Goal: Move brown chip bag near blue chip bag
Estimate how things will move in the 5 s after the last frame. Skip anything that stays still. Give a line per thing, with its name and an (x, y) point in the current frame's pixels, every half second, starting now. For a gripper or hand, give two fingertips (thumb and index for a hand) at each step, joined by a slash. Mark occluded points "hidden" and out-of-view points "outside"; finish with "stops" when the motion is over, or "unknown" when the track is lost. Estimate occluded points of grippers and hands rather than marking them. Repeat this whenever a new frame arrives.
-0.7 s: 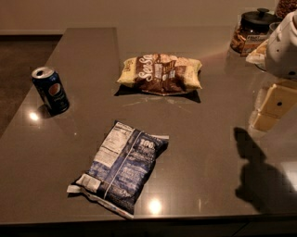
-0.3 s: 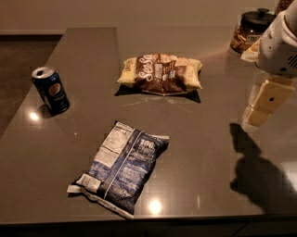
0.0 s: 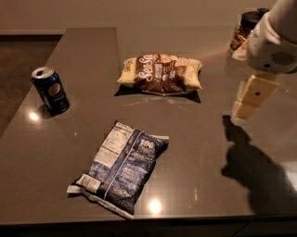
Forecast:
brown chip bag: (160, 75) (160, 75) (160, 75) (160, 75) (160, 75) (158, 73) (156, 72) (165, 81) (177, 96) (185, 104) (183, 115)
robot gripper: (236, 123)/(233, 56) (219, 114)/(221, 56) (205, 105)/(212, 57) (194, 100)/(206, 59) (187, 99)/(200, 62) (184, 89)/(192, 69) (181, 80)/(184, 75) (191, 86)/(194, 80) (206, 103)/(208, 96) (215, 112)/(217, 105) (213, 116)/(218, 100)
human hand on the left: outside outside outside outside outside outside outside (13, 16)/(12, 20) (36, 14)/(34, 18) (68, 11)/(65, 15) (106, 12)/(103, 17)
human hand on the right: outside outside outside outside outside outside (61, 6)/(58, 12) outside outside (199, 8)/(195, 14) (237, 8)/(232, 13)

